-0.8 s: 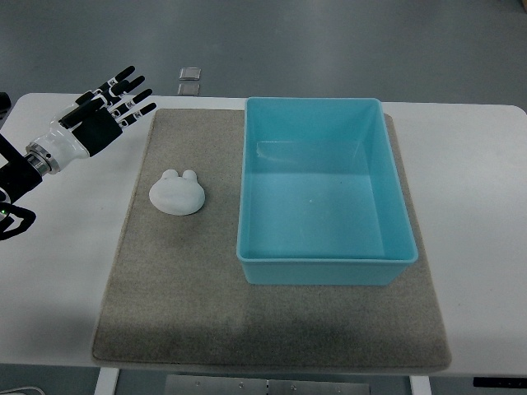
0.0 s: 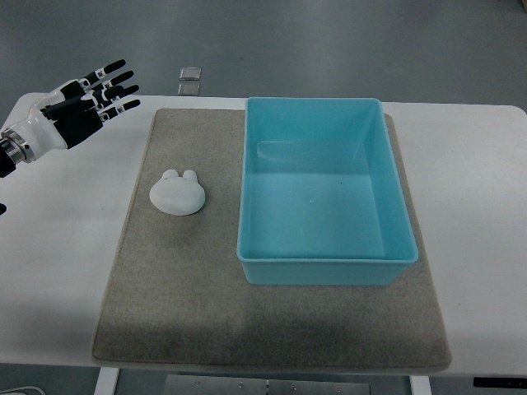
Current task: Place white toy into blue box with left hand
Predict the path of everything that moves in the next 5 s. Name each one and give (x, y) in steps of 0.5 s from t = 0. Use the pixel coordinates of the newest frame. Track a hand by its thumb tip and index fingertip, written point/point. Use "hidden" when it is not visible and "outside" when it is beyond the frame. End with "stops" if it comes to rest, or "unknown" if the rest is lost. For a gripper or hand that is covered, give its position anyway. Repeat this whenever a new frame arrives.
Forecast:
white rabbit toy: (177, 193) (177, 193) (177, 193) (177, 193) (177, 194) (177, 195) (193, 180) (220, 153) (247, 127) (287, 141) (299, 170)
black and white robot hand: (122, 90)/(124, 62) (121, 164)/(137, 97) (125, 207)/(158, 146) (155, 216)/(188, 155) (163, 218)/(194, 165) (171, 220)/(199, 175) (190, 203)/(216, 163) (217, 173)/(240, 137) (244, 143)/(264, 111) (283, 156)/(305, 127) (288, 176)/(331, 122)

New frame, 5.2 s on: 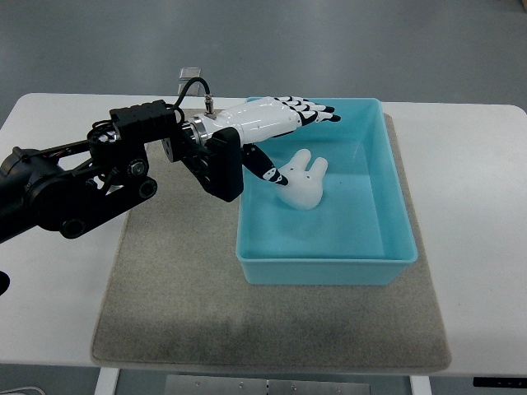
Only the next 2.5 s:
black and white robot hand: (287, 183)/(339, 118) (262, 115)/(273, 29) (182, 58)/(180, 1) (118, 43)/(125, 14) (94, 57)/(99, 33) (91, 71)/(95, 49)

